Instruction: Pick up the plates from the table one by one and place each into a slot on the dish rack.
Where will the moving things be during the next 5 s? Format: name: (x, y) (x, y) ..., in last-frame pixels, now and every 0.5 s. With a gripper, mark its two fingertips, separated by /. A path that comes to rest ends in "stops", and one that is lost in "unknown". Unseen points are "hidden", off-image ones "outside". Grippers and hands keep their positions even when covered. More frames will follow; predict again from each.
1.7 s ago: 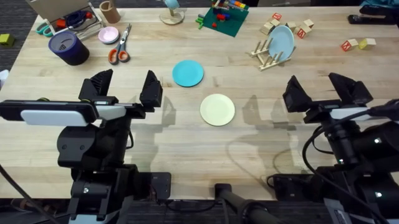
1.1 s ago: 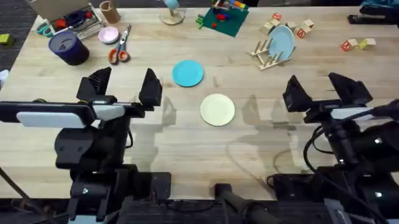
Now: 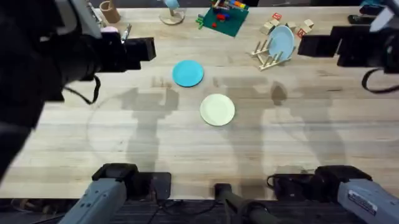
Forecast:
turquoise plate: (188, 73) (188, 73) (188, 73) (188, 73) (188, 73) (189, 73) (190, 72) (190, 72) (190, 72) (190, 72) (193, 65)
robot's left gripper: (104, 46)/(142, 44) (122, 44)/(141, 44) (154, 49)/(154, 49) (174, 59)/(174, 59) (178, 68)/(178, 68) (180, 72)/(180, 72) stops
robot's right gripper: (305, 46)/(342, 48) (303, 42)/(339, 44) (303, 42)/(339, 44) (303, 42)/(339, 44) (303, 42)/(339, 44) (303, 42)/(339, 44) (303, 42)/(339, 44) (284, 42)/(314, 44) (225, 43)/(249, 45) (197, 60)/(217, 64) (189, 71)/(200, 73)

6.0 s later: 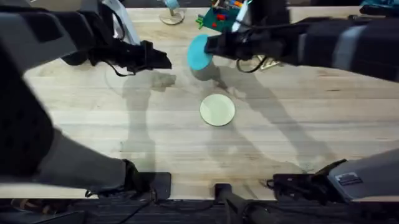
turquoise plate: (200, 52) (237, 46) (268, 41) (282, 36) (287, 32) (292, 27) (286, 30) (280, 38) (278, 44) stops
robot's left gripper: (169, 65)/(169, 65) (157, 57)/(157, 57) (169, 65)/(169, 65) (154, 60)/(185, 72) (154, 60)/(185, 72) (154, 62)/(185, 74) (154, 63)/(185, 75) (154, 63)/(185, 75) (154, 63)/(184, 75) (154, 63)/(184, 75) (162, 67)/(175, 72)
robot's right gripper: (208, 51)/(208, 51) (247, 42)/(247, 42) (277, 41)/(277, 41) (313, 11)/(313, 11) (319, 4)/(319, 4) (309, 15)/(309, 15) (293, 23)/(293, 23) (283, 34)/(283, 34) (279, 36)/(287, 32) (287, 28)/(306, 18) (300, 41)/(341, 22)

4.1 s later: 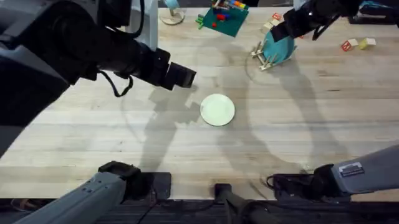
robot's left gripper: (154, 63)/(184, 75) (154, 63)/(184, 75) (168, 70)/(169, 70) (188, 76)/(188, 76) (204, 92)/(205, 92) (210, 102)/(210, 102) stops
robot's right gripper: (278, 37)/(287, 32) (285, 33)/(318, 15) (299, 52)/(339, 35) (282, 96)/(314, 87) (279, 97)/(311, 89) (279, 97)/(311, 90) (279, 97)/(311, 90) (279, 97)/(311, 90) (279, 97)/(311, 90) (258, 98)/(283, 103) (245, 95)/(265, 106)

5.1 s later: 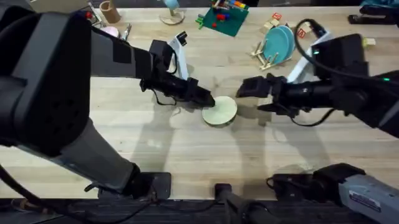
cream plate: (219, 110) (219, 110) (218, 110) (218, 107) (229, 87) (263, 44) (300, 16) (309, 11) (309, 9) (298, 13) (280, 29)
robot's left gripper: (213, 102)/(213, 102) (213, 102)/(213, 102) (213, 102)/(213, 102) (212, 97)/(212, 97) (200, 73)/(200, 73) (180, 66)/(180, 66) (183, 66)/(183, 66) (163, 50)/(197, 69) stops
robot's right gripper: (240, 95)/(260, 107) (218, 101)/(236, 111) (226, 111)/(228, 112) (225, 106)/(225, 106) (236, 87)/(236, 87) (272, 41)/(272, 41) (315, 8)/(315, 8) (321, 7)/(321, 7) (321, 7)/(321, 7) (309, 7)/(309, 7) (287, 25)/(287, 25)

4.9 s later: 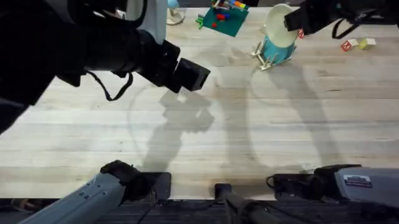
cream plate: (282, 26) (274, 39) (272, 42) (274, 35) (278, 20) (280, 20) (278, 26) (272, 37) (270, 40) (268, 44) (267, 46)
robot's right gripper: (289, 22)/(289, 22) (280, 34)/(280, 34) (277, 38)/(277, 38) (280, 31)/(280, 31) (286, 15)/(286, 15) (289, 14)/(289, 14) (284, 22)/(284, 22) (278, 32)/(278, 32) (277, 34)/(277, 34) (275, 34)/(279, 33) (273, 33)/(281, 31)

